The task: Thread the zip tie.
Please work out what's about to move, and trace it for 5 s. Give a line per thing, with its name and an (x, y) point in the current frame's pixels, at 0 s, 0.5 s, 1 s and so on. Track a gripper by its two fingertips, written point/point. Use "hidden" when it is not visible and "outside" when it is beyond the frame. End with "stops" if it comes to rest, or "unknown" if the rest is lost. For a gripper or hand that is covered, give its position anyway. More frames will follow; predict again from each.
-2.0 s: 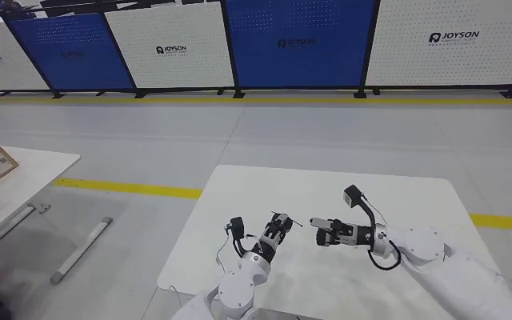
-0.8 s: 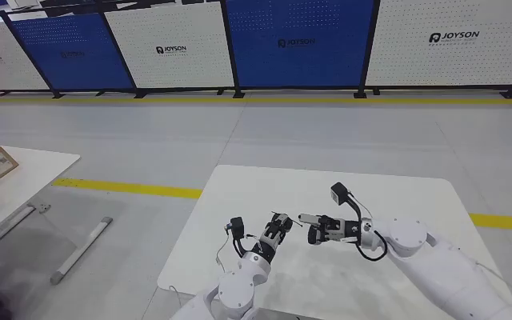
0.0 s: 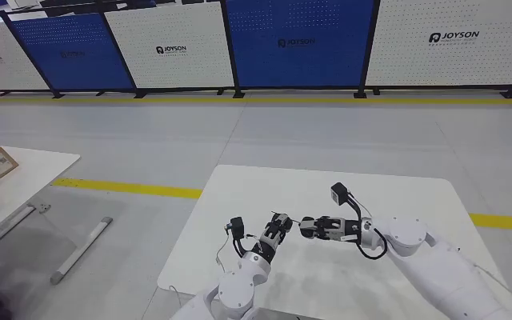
robot's left gripper: (286, 211)/(286, 211) (286, 211)/(286, 211) (283, 226)/(286, 201) (285, 223)/(285, 199) (284, 224)/(287, 201) (287, 227)/(289, 203) (283, 223)/(288, 203) (289, 214)/(289, 214) (289, 217)/(289, 216) (288, 223)/(291, 213) (290, 218)/(290, 218)

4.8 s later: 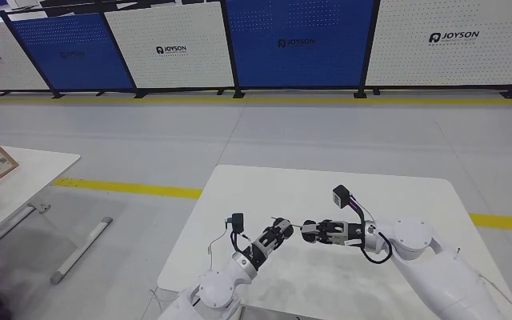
black zip tie: (288, 223) (283, 223) (278, 223) (280, 225) (280, 231) (271, 221) (261, 207) (269, 213) (269, 222) (265, 213) (255, 208)
robot's left gripper: (290, 218)/(290, 218) (289, 219)/(289, 219) (280, 218)/(280, 218) (283, 219)/(283, 219) (283, 226)/(283, 226) (273, 204)/(272, 204) (261, 200)/(261, 200) (274, 208)/(274, 208) (271, 216)/(271, 216) (271, 213)/(271, 212) (251, 202)/(251, 202)
robot's right gripper: (300, 229)/(300, 229) (298, 228)/(299, 230) (322, 220)/(324, 239) stops

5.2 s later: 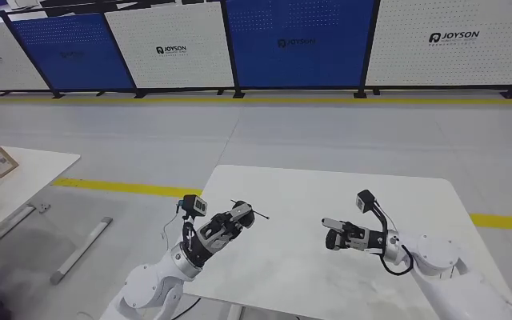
black zip tie: (250, 209) (260, 213) (269, 217) (269, 222) (276, 226) (284, 225) (280, 223) (276, 218) (276, 217) (285, 227) (287, 231)
robot's left gripper: (251, 202)/(251, 202) (267, 207)/(267, 207) (272, 211)/(272, 210) (272, 220)/(273, 220) (277, 219)/(277, 219) (285, 219)/(285, 218) (283, 217)/(283, 217) (278, 212)/(278, 212) (279, 211)/(279, 211) (288, 223)/(288, 223) (291, 225)/(291, 225)

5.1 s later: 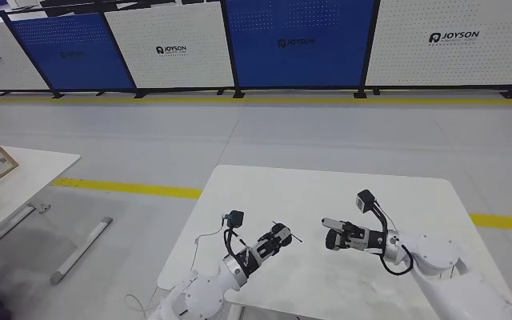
robot's right gripper: (323, 220)/(325, 238) (323, 220)/(325, 238) (323, 220)/(325, 238) (323, 220)/(325, 238) (323, 220)/(325, 238) (334, 221)/(339, 239) (333, 221)/(342, 242) (369, 214)/(371, 239) (376, 218)/(375, 242) (410, 221)/(416, 247) (412, 221)/(424, 248)

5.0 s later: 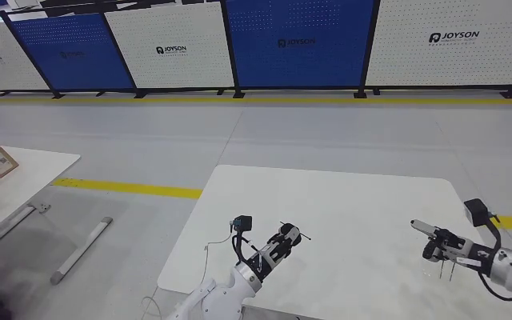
robot's right gripper: (412, 221)/(424, 248) (420, 225)/(443, 250) (424, 228)/(456, 250) (425, 226)/(468, 248) (425, 226)/(468, 248) (436, 227)/(487, 250) (435, 227)/(487, 250) (426, 233)/(471, 255) (423, 234)/(466, 256) (415, 236)/(457, 256) (418, 239)/(465, 260)

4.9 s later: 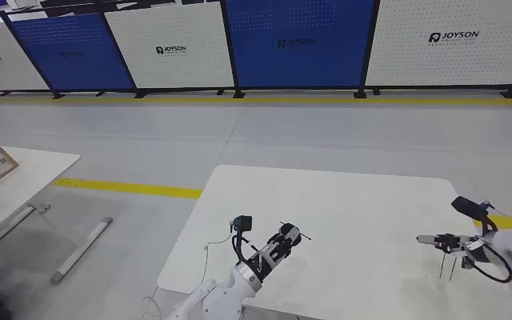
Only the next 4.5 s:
robot's right gripper: (417, 238)/(463, 259) (417, 239)/(464, 259) (428, 248)/(463, 263) (434, 254)/(457, 264) (437, 255)/(452, 261) (430, 250)/(451, 259) (430, 252)/(450, 260) (428, 253)/(447, 261) (438, 258)/(438, 258) (444, 258)/(445, 258)

